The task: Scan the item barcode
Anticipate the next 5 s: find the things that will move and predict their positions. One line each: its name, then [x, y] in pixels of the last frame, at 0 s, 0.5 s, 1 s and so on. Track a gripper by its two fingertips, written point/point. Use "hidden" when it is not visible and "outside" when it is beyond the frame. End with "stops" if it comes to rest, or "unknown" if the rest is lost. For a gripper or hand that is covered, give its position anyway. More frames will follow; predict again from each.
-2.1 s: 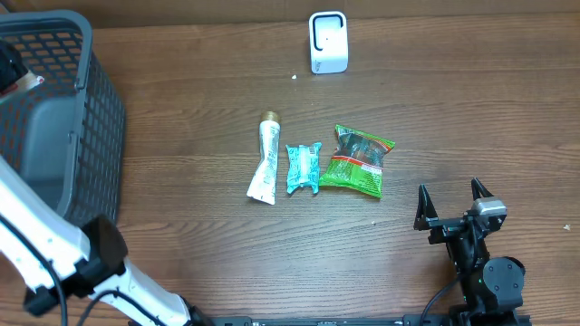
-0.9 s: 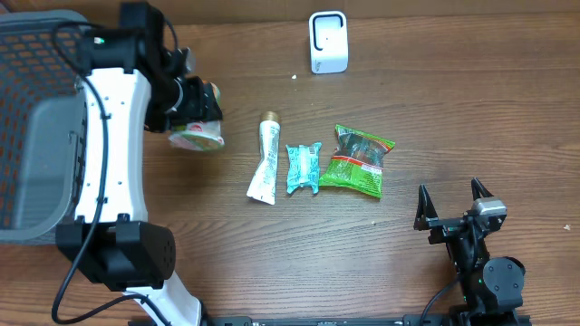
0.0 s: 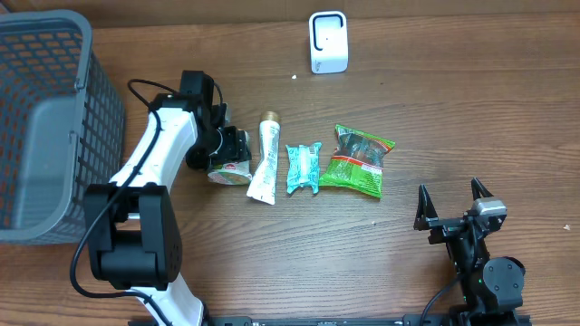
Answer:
robot's left gripper: [218, 161]/[245, 157] [217, 156]/[247, 151] [203, 149]/[241, 144] [166, 89]/[215, 85] [128, 105]/[191, 100] [108, 198]/[175, 189] [138, 231]/[192, 217] [167, 231]/[213, 218] [170, 230]/[216, 218] [171, 230]/[216, 218] [169, 218]/[215, 207]

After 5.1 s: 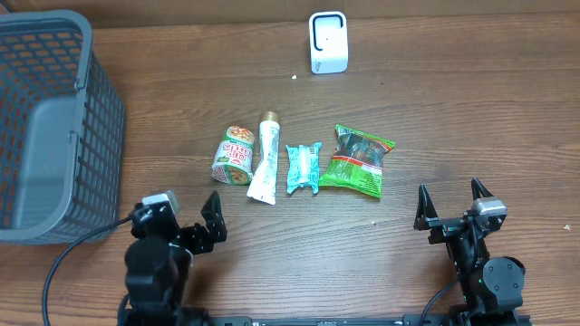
robot's left gripper: [166, 203]/[212, 194] [160, 201]/[208, 193] [156, 191]/[206, 185] [167, 181]/[219, 184] [179, 193]/[228, 198] [151, 201]/[198, 189] [107, 212]/[150, 185] [108, 212]/[150, 185] [125, 232]/[167, 207] [131, 244]/[173, 219] [131, 244]/[173, 220]
robot's right gripper: [422, 186]/[471, 180] [422, 186]/[471, 180] [422, 186]/[471, 180] [422, 186]/[471, 180] [422, 186]/[471, 180] [421, 185]/[470, 178] [414, 188]/[461, 178] [406, 192]/[450, 180] [403, 157]/[448, 147] [384, 161]/[423, 149] [378, 133]/[417, 131]

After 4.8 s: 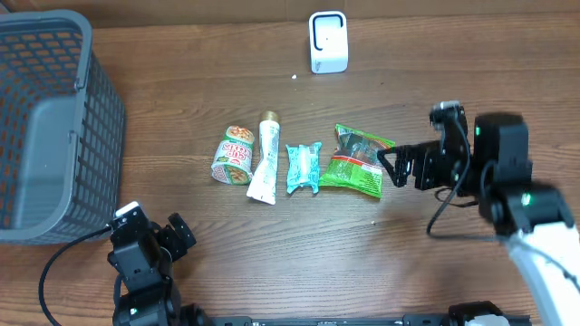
green snack bag: [358, 162] [358, 162] [357, 162] [351, 160] [358, 164] [373, 163] [378, 161] [379, 161] [382, 159] [384, 155] [392, 141]
robot's right gripper: [379, 155]/[417, 149] [372, 133]/[410, 134] [360, 153]/[393, 159] [352, 145]/[376, 150] [366, 155]/[366, 155] [390, 143]/[404, 147] [371, 145]/[406, 149] [371, 147]/[406, 150] [378, 150]/[401, 154] [383, 158]/[383, 159] [391, 128]/[391, 128]

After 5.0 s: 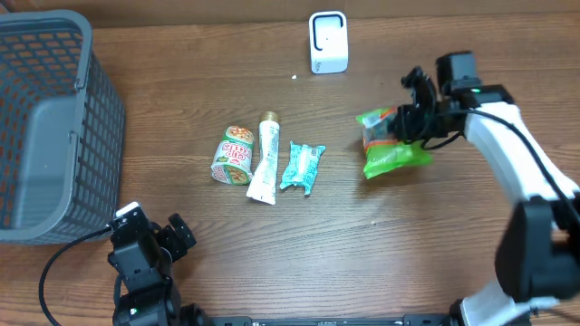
green snack bag: [392, 141] [390, 129] [361, 152] [358, 153] [363, 124] [369, 87] [387, 26] [371, 27] [367, 21] [367, 12] [367, 14]
robot's right gripper: [391, 128]/[391, 128] [388, 110]/[388, 110] [357, 134]/[357, 134] [355, 134]/[355, 133] [358, 125]/[358, 125] [374, 74]/[375, 74] [376, 6]/[376, 6] [356, 21]/[356, 21] [354, 2]/[354, 2] stops

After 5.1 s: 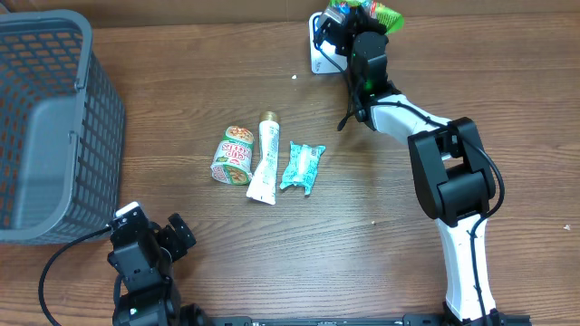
green snack bag: [367, 14] [355, 43] [455, 115] [476, 131] [487, 140] [492, 143] stops
robot's right gripper: [355, 10]/[355, 10] [362, 22]/[362, 22] [463, 101]/[463, 101] [486, 130]/[486, 130] [501, 134]/[502, 135] [480, 104]/[508, 130] [343, 116]/[372, 131] [290, 157]/[308, 162] [266, 177]/[284, 179] [307, 168]/[330, 174] [329, 134]/[353, 135]

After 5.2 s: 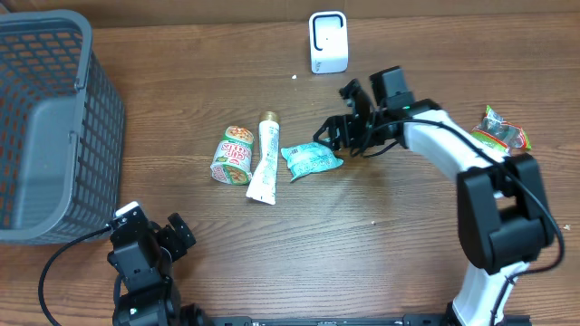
light blue packet: [311, 160] [308, 160] [304, 158] [334, 129] [365, 110] [376, 114] [372, 117] [367, 108] [370, 105] [379, 103] [392, 100]
robot's right gripper: [314, 140]/[335, 139] [309, 151]/[332, 155] [313, 156]/[314, 156] [343, 131]/[343, 131] [379, 107]/[380, 107] [397, 111]/[397, 111] [385, 117]/[386, 116] [384, 98]/[385, 98] [384, 104]/[385, 104] [395, 109]/[395, 108] [408, 94]/[409, 94]

